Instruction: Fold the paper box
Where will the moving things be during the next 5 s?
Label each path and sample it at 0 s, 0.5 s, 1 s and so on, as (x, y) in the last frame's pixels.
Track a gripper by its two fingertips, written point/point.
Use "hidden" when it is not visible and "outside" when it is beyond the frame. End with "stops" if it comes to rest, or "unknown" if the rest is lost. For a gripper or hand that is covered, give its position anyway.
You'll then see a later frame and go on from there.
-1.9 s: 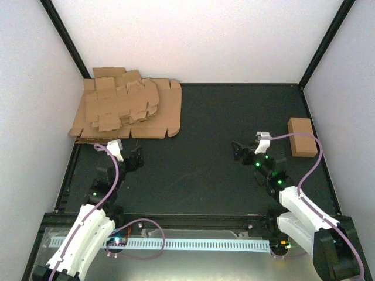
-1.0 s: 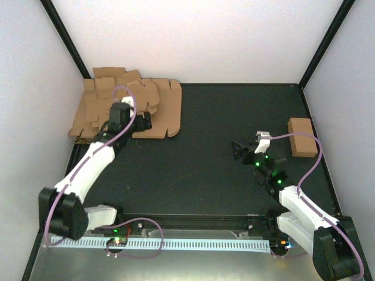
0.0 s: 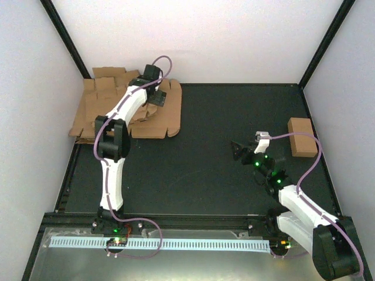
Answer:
brown cardboard box blank: (121, 103) (121, 103) (120, 103) (119, 103) (127, 101) (155, 114) (165, 126) (188, 155) (210, 176) (216, 180) (216, 180)
brown cardboard box blank: (123, 101) (123, 101) (123, 101) (123, 101) (128, 101) (143, 102) (146, 102) stops
robot's left gripper: (142, 96)/(161, 101) (144, 97)/(161, 105) (144, 91)/(156, 97) (149, 89)/(150, 89) (150, 83)/(150, 83) (169, 93)/(170, 93) (162, 100)/(163, 100) (199, 145)/(199, 145) (219, 158)/(234, 169) (175, 138)/(192, 144) (166, 157)/(180, 160)
robot's right gripper: (231, 143)/(248, 142) (232, 143)/(248, 142) (232, 143)/(249, 143) (231, 143)/(249, 143) (231, 143)/(248, 144) (232, 143)/(249, 143) (232, 139)/(250, 140) (242, 139)/(261, 143) (251, 143)/(272, 150) (237, 145)/(256, 149) (223, 168)/(232, 171)

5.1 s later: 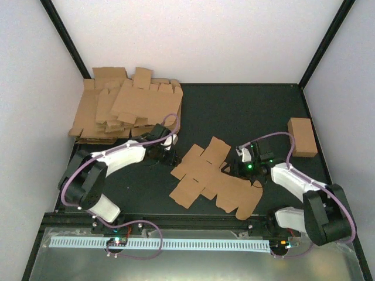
brown cardboard box blank: (216, 180) (215, 179) (215, 178) (214, 178) (213, 175) (213, 172) (210, 167) (204, 157) (200, 153) (199, 151) (198, 151)
robot's left gripper: (167, 159)/(181, 161) (176, 162)/(186, 163) (181, 163)/(186, 163) (183, 163)/(183, 163) (180, 165)/(180, 166) (179, 161)/(180, 161) (177, 160)/(177, 160) (172, 158)/(172, 159) (170, 155)/(171, 155) stops
robot's right gripper: (221, 170)/(229, 173) (221, 177)/(224, 179) (220, 177)/(222, 178) (220, 171)/(224, 172) (220, 156)/(235, 155) (226, 143)/(244, 144) (219, 131)/(235, 127) (223, 139)/(239, 134) (211, 154)/(223, 139) (195, 123)/(195, 122) (182, 116)/(182, 116)

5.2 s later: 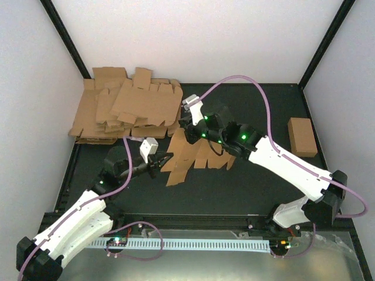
brown cardboard box blank: (198, 150) (198, 153) (198, 151) (198, 149) (200, 145) (203, 148) (202, 154) (201, 155) (200, 156) (200, 160) (199, 165)
robot's left gripper: (172, 153)/(173, 154) (173, 151)/(173, 151) (174, 151)/(174, 151) (174, 150)/(174, 151) (175, 144)/(176, 144) (180, 151)/(180, 151) (176, 154)/(176, 154) (174, 155)/(175, 154) (173, 156)/(174, 155) (174, 162)/(176, 160) (169, 171)/(175, 168)
robot's right gripper: (181, 122)/(181, 121) (188, 134)/(189, 134) (182, 139)/(182, 139) (180, 143)/(180, 143) (196, 142)/(196, 142) (200, 169)/(201, 169) (183, 180)/(183, 180) (176, 181)/(176, 181) (179, 172)/(179, 172) (179, 171)/(179, 171) (177, 182)/(177, 182)

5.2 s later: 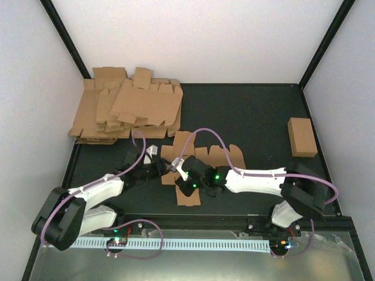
brown cardboard box blank: (199, 167) (202, 168) (202, 167) (201, 167) (200, 168) (200, 169) (202, 171) (205, 173) (209, 176) stops
robot's left gripper: (166, 170)/(174, 166) (170, 169)/(172, 167) (171, 167)/(172, 167) (171, 167)/(171, 167) (171, 168)/(171, 167) (171, 168)/(171, 168) (174, 173)/(174, 173) (178, 174)/(180, 173) (178, 168)/(178, 168) stops
robot's right gripper: (177, 182)/(177, 182) (187, 180)/(187, 180) (177, 190)/(177, 190) (172, 187)/(172, 187) (174, 178)/(174, 178) (172, 177)/(172, 177) (176, 175)/(176, 175) (183, 176)/(183, 176) (217, 155)/(217, 155) (217, 150)/(218, 150) (218, 157)/(218, 157)

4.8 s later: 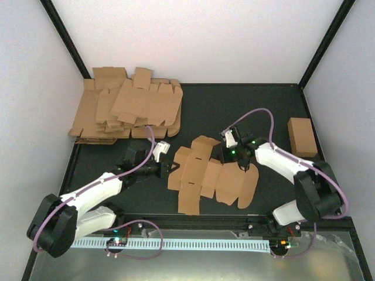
robot's left gripper: (178, 165)/(179, 165) (178, 165)/(179, 165) (179, 167)/(180, 167) (179, 165)/(179, 165) (175, 166)/(175, 166) (175, 165)/(175, 165) (175, 166)/(175, 166) (174, 169)/(174, 169) (173, 168)/(174, 168) (174, 161)/(174, 161) (176, 157)/(176, 157)
robot's right gripper: (218, 157)/(218, 157) (218, 164)/(218, 164) (215, 170)/(215, 170) (213, 169)/(213, 169) (210, 195)/(210, 195) (210, 204)/(210, 204) (210, 195)/(210, 195) (209, 189)/(209, 189) (207, 187)/(207, 187) (211, 160)/(217, 159) (217, 157)/(236, 155)

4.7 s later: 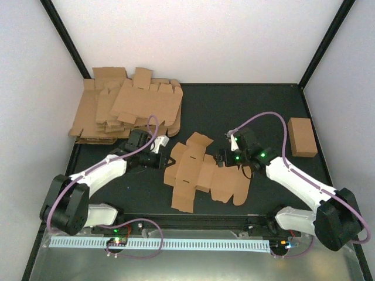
brown cardboard box blank: (204, 174) (202, 172) (200, 169) (200, 167) (198, 165) (197, 166) (198, 162) (199, 160) (200, 168) (202, 176) (205, 176)
robot's left gripper: (174, 162)/(175, 162) (176, 156)/(176, 156) (176, 151)/(176, 151) (174, 151)/(174, 151) (175, 151)/(175, 151) (176, 151)/(176, 151) (173, 145)/(173, 145) (175, 139)/(175, 139) (185, 146)/(186, 147) (192, 151)/(192, 151) (194, 151)/(194, 151)
robot's right gripper: (214, 157)/(232, 154) (213, 163)/(230, 162) (211, 165)/(225, 164) (217, 159)/(235, 157) (213, 164)/(222, 162) (217, 164)/(219, 164) (219, 161)/(219, 160) (223, 154)/(223, 154) (222, 170)/(223, 170) (222, 179)/(225, 179) (224, 169)/(231, 168)

